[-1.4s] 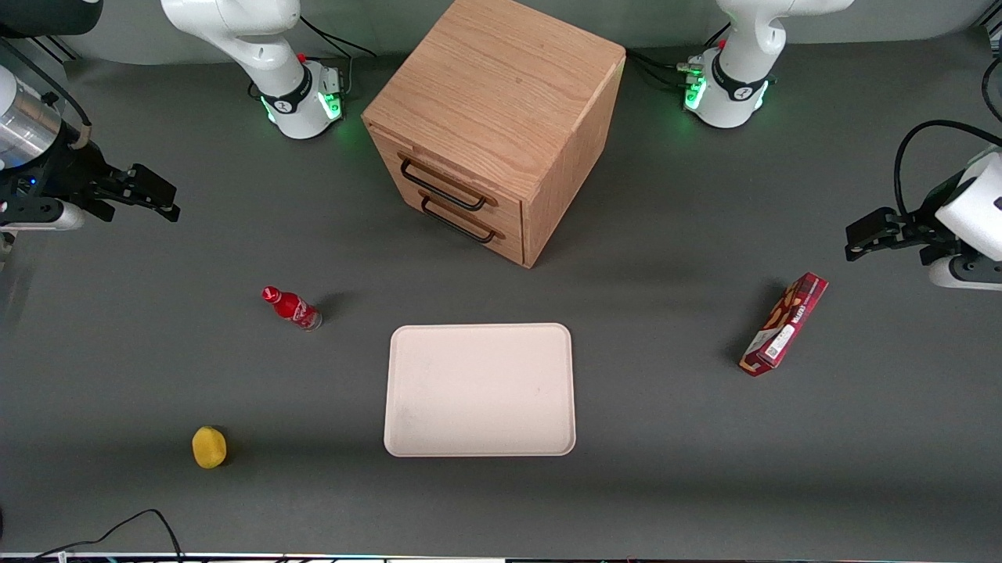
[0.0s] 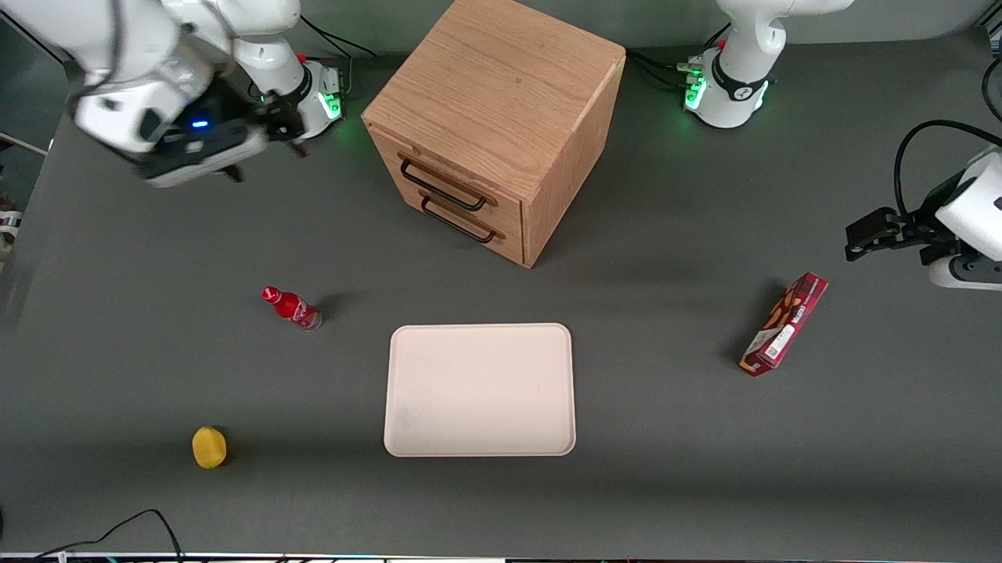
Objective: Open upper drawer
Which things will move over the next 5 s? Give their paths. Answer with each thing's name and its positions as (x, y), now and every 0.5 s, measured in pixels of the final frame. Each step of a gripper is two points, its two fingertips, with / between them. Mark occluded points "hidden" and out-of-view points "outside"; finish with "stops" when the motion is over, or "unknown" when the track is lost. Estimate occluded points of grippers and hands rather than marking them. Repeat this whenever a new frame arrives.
wooden upper drawer with black handle: (479, 136) (479, 136) (479, 136) (479, 136) (479, 136) (479, 136) (475, 142) (466, 158) (452, 178) (439, 198) (427, 217)
gripper: (244, 176)/(302, 153) (335, 186)/(375, 142) (396, 229)/(426, 186) (414, 231)/(442, 191) (414, 227)/(441, 188) (417, 227)/(445, 189) (412, 236)/(439, 197) (401, 251)/(430, 213) (387, 280)/(417, 242) (373, 304)/(403, 266) (355, 323)/(383, 282)

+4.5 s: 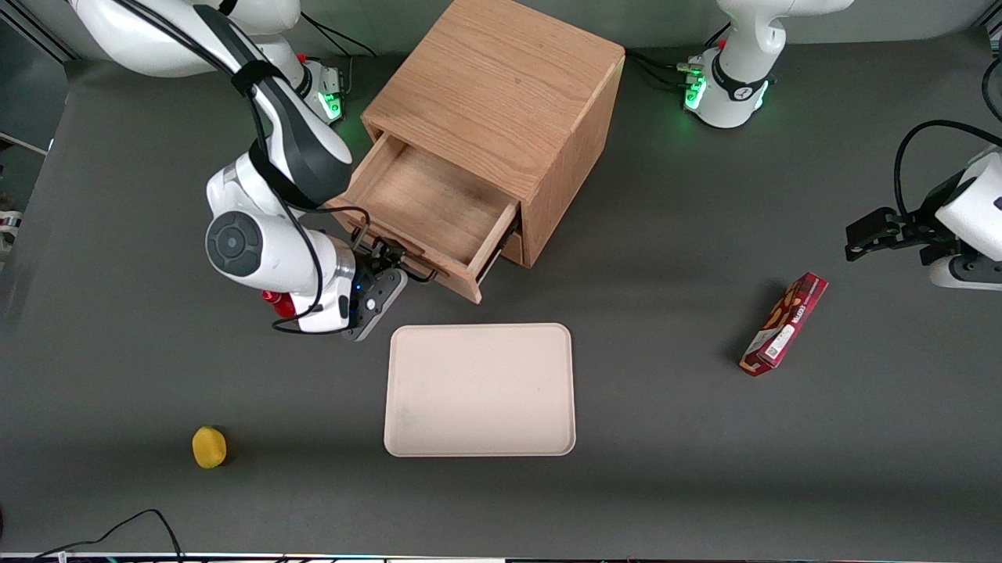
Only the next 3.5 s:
wooden upper drawer with black handle: (438, 199) (427, 217) (419, 227) stops
gripper: (373, 305)/(402, 267) (355, 323)/(383, 282) (341, 341)/(370, 300) (336, 341)/(365, 299) (306, 323)/(341, 280) (235, 256)/(293, 235) (146, 225)/(205, 221) unknown

